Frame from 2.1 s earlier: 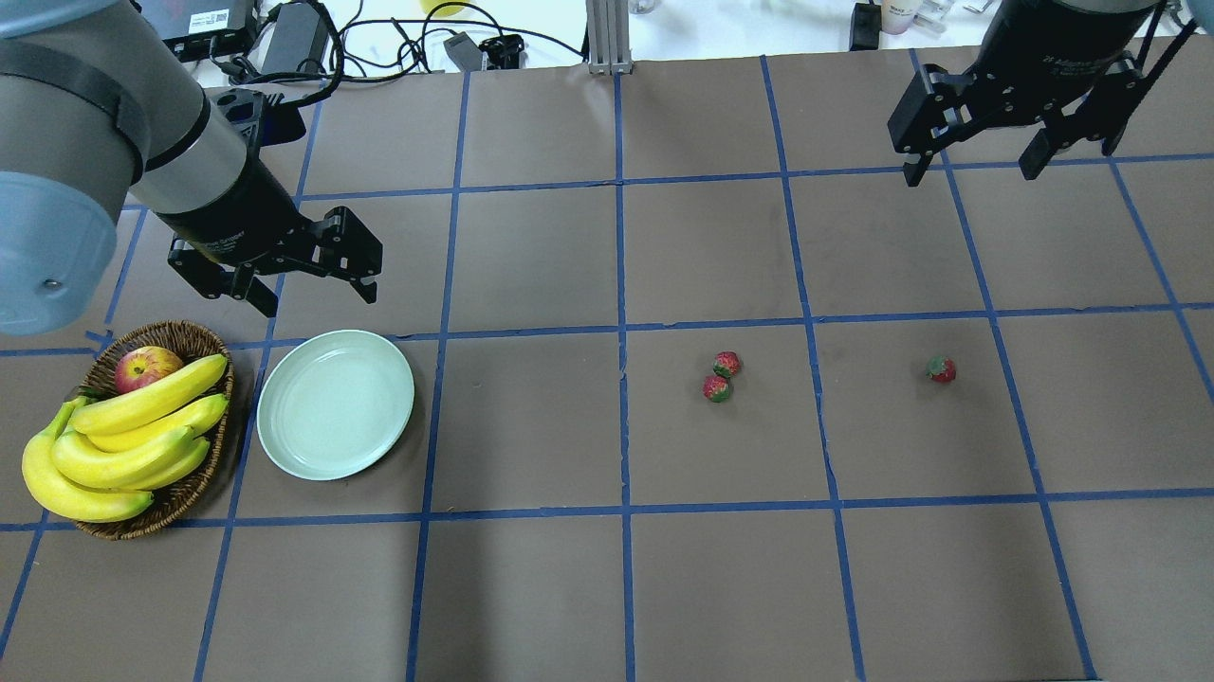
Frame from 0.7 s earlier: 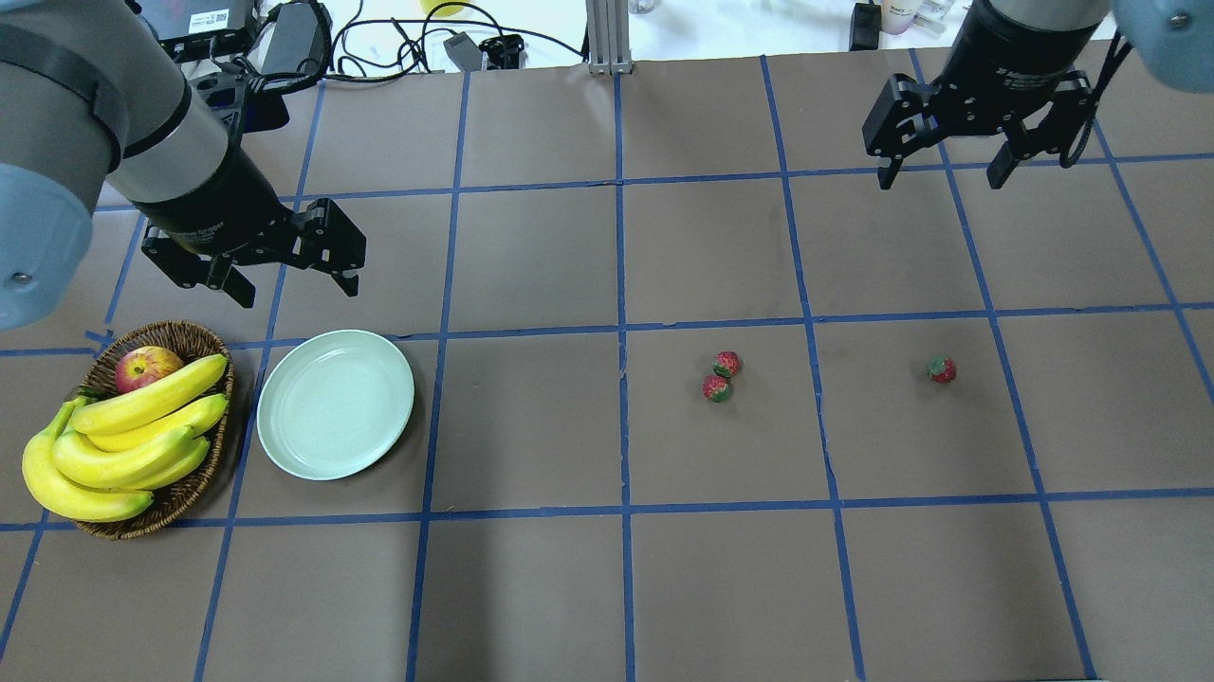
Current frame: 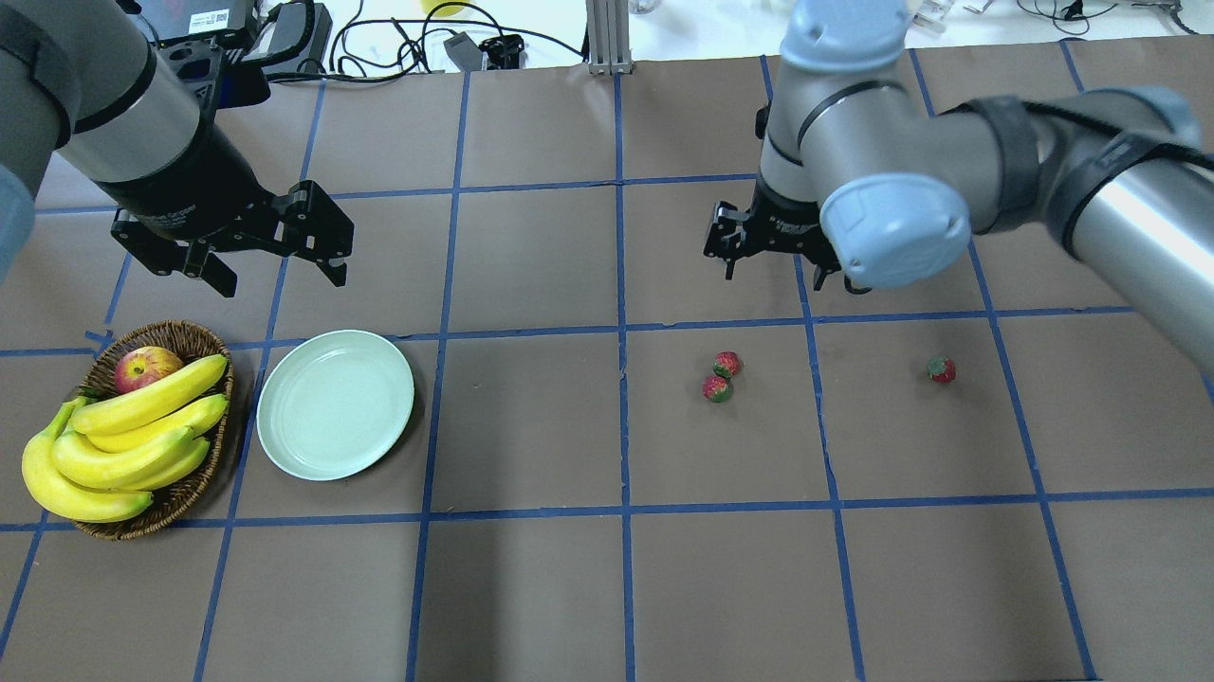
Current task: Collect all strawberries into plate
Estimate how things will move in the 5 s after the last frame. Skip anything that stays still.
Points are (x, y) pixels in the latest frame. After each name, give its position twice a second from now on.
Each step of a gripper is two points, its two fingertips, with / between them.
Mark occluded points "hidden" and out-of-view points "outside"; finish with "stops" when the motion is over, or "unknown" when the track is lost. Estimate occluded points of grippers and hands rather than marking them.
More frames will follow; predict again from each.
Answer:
red strawberry: (717, 388) (717, 388) (717, 388) (717, 388) (712, 385) (690, 373) (608, 363) (567, 369) (545, 383) (533, 390) (533, 390)
robot's right gripper: (739, 267)/(820, 278) (705, 356)/(778, 367) (691, 380)/(758, 391) (692, 387)/(741, 396) (702, 387)/(726, 392) (671, 374)/(695, 380) (605, 365)/(628, 372) (528, 365)/(552, 371) (517, 385)/(542, 391) (509, 377)/(561, 388) (580, 312)/(648, 327)

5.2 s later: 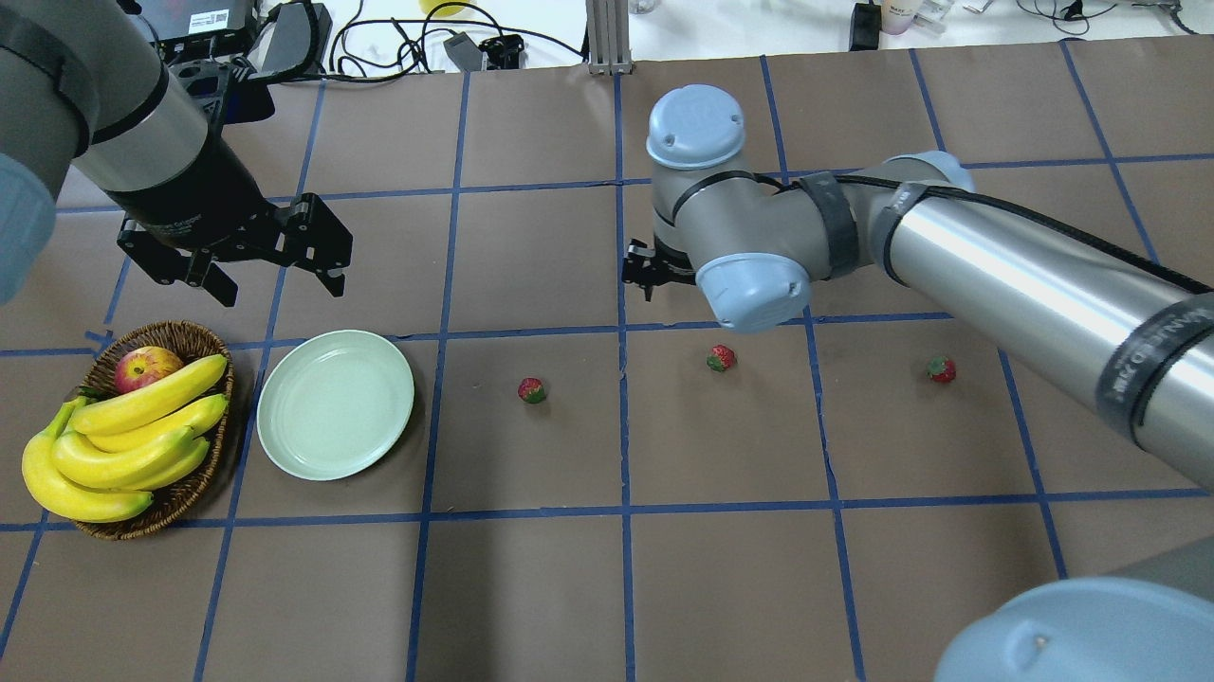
red strawberry: (721, 358) (721, 358) (721, 358) (685, 354) (618, 348) (578, 362) (561, 383) stops
robot's right gripper: (639, 298)/(707, 312) (706, 342)/(771, 355) (692, 359)/(746, 372) (704, 360)/(729, 366) (619, 331)/(643, 338) (553, 370)/(577, 378) (537, 376)/(577, 388) (568, 333)/(636, 348) (709, 284)/(782, 289) (844, 300)/(913, 292) (896, 360)/(960, 345)

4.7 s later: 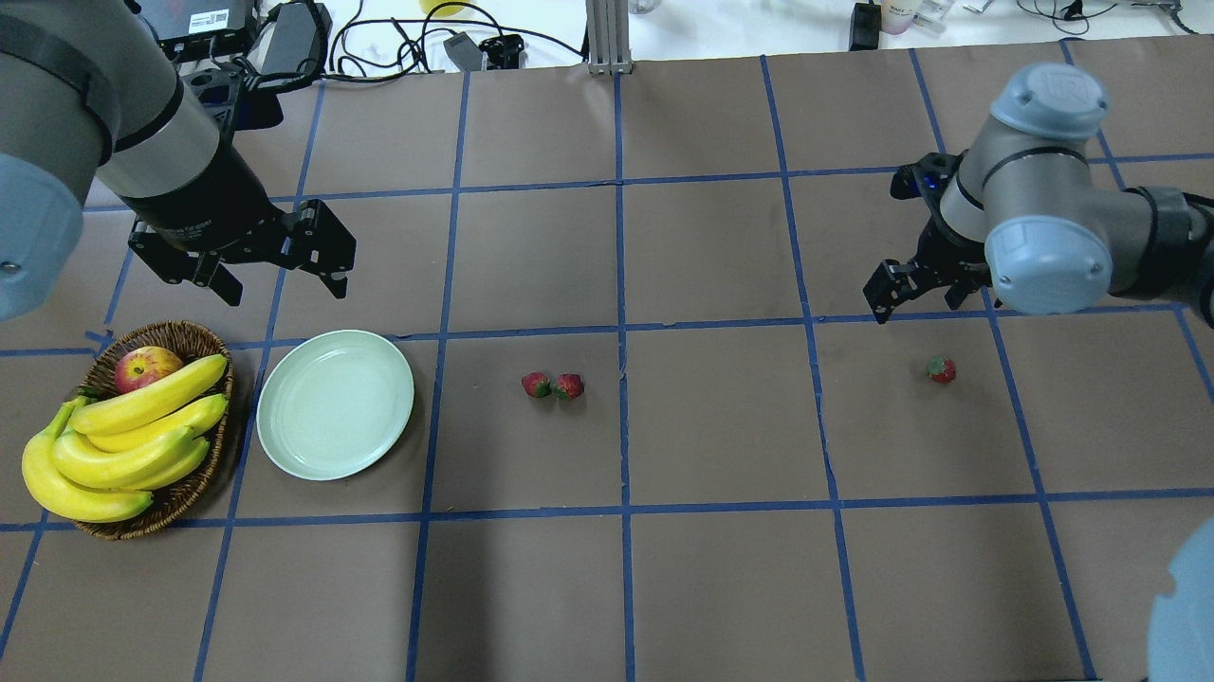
red strawberry: (941, 371) (941, 371) (941, 371) (935, 353) (907, 331) (760, 314) (620, 309) (550, 338) (551, 355) (554, 365) (554, 366)
robot's right gripper: (878, 322)/(945, 311) (900, 369)/(962, 353) (908, 377)/(957, 363) (926, 377)/(948, 370) (894, 326)/(918, 322) (726, 286)/(750, 288) (576, 304)/(599, 308) (532, 334)/(555, 338) (536, 353)/(560, 356) (535, 356)/(560, 359) (516, 339)/(584, 347)

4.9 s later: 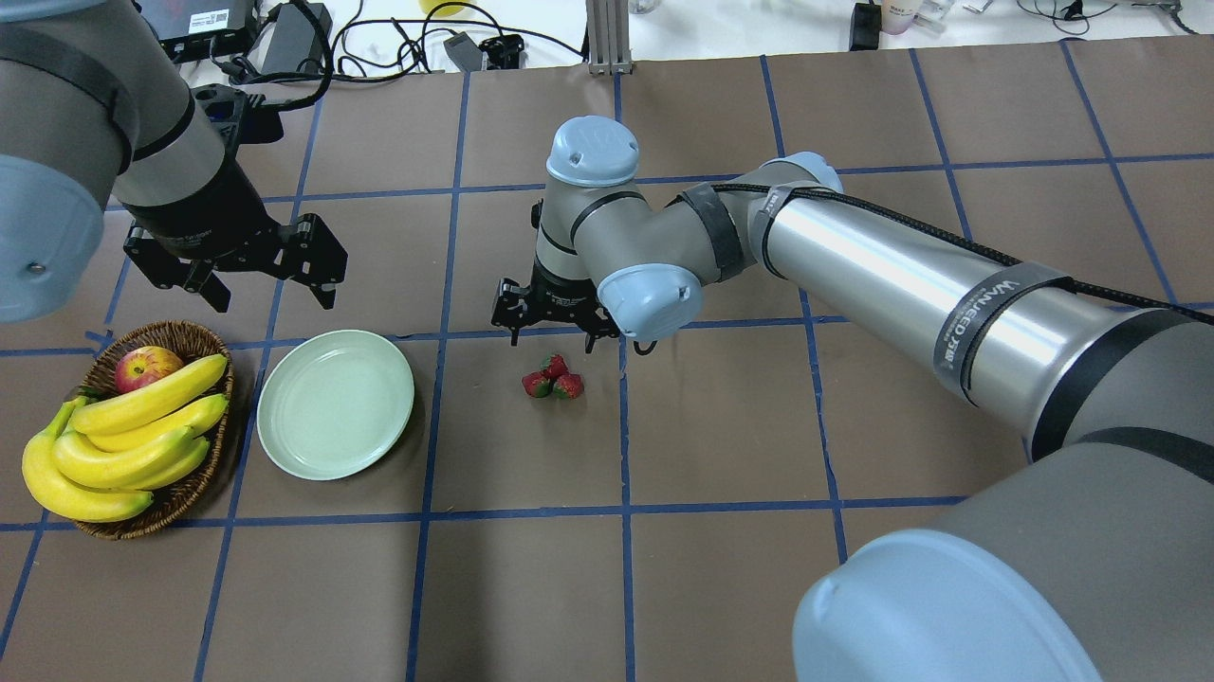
red strawberry: (537, 385) (537, 385) (537, 385) (537, 385) (537, 385) (537, 385) (537, 385) (537, 385) (539, 385) (542, 397) (547, 416)
red strawberry: (567, 385) (567, 385) (567, 385) (567, 385) (567, 385) (567, 385) (567, 385) (567, 385) (570, 387) (583, 385) (590, 393)
robot's left gripper: (231, 305)/(328, 301) (230, 295)/(327, 290) (239, 276)/(333, 270) (320, 290)/(402, 279) (394, 315)/(467, 311) (462, 343)/(529, 344) (485, 358)/(544, 370) (503, 367)/(554, 381) (521, 378)/(554, 388) (539, 381)/(539, 381) (534, 357)/(535, 357)
robot's right gripper: (515, 342)/(583, 351) (557, 290)/(633, 295) (699, 226)/(787, 227) (766, 208)/(863, 202) (783, 210)/(888, 203) (789, 217)/(896, 210) (802, 180)/(912, 173) (818, 164)/(930, 158) stops

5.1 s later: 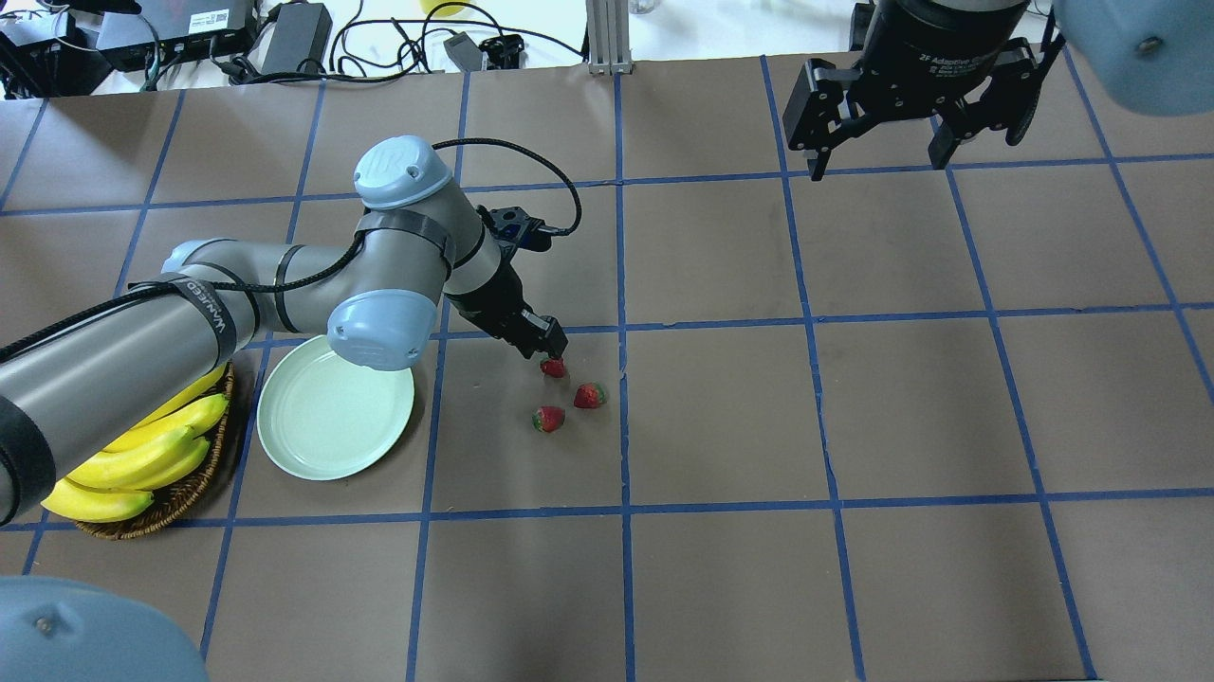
red strawberry: (554, 366) (554, 366) (554, 366) (554, 366) (554, 366) (554, 358) (520, 310) (412, 293) (316, 363) (310, 385) (305, 430)
robot's left gripper: (533, 353)/(534, 354) (514, 339)/(552, 343) (504, 348)/(566, 328) (516, 363)/(572, 334) (536, 374)/(567, 357) (545, 369)/(565, 358) (521, 323)/(541, 312) (403, 296)/(427, 290) (309, 364)/(333, 361) (302, 391)/(325, 388) (280, 381)/(342, 372)

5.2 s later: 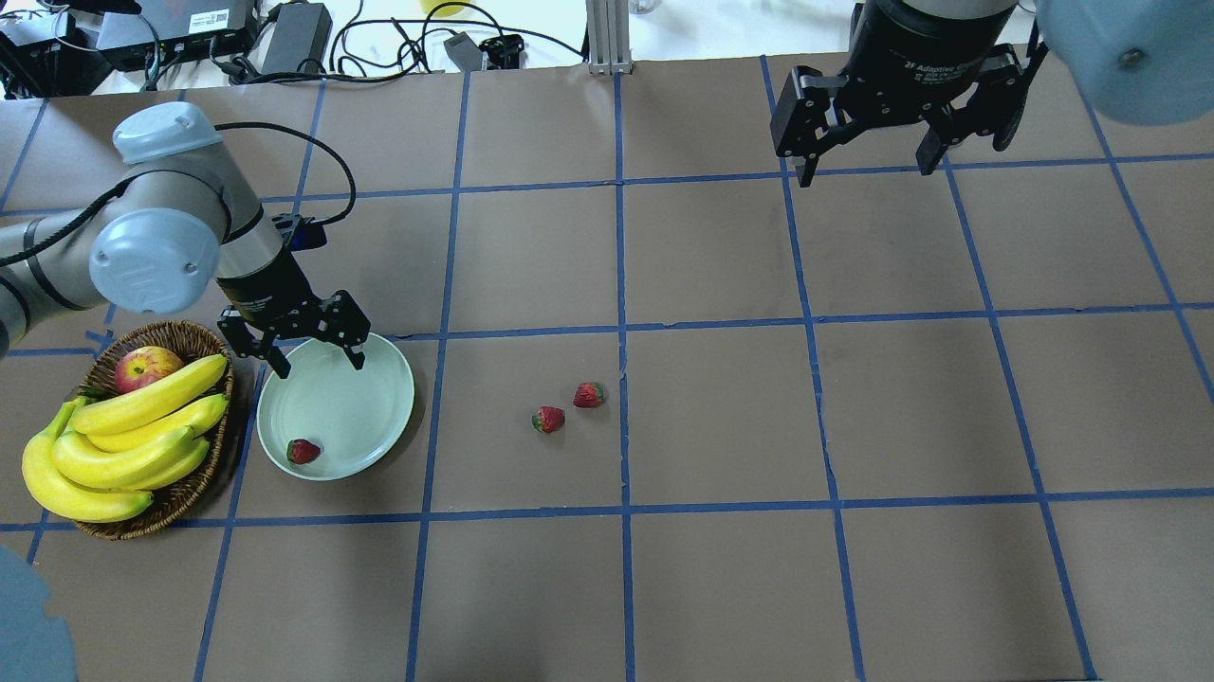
red strawberry: (548, 419) (548, 419) (548, 419) (548, 419) (548, 419) (548, 419) (546, 419) (518, 374) (406, 338) (321, 375) (283, 430)
robot's left gripper: (296, 371)/(365, 363) (396, 355)/(467, 347) (460, 371)/(529, 367) (505, 388)/(571, 390) (512, 405)/(578, 410) (513, 418)/(575, 423) (534, 421)/(558, 423) (515, 379)/(539, 381) (389, 344)/(415, 344) (302, 377)/(329, 376) (274, 382)/(334, 381)

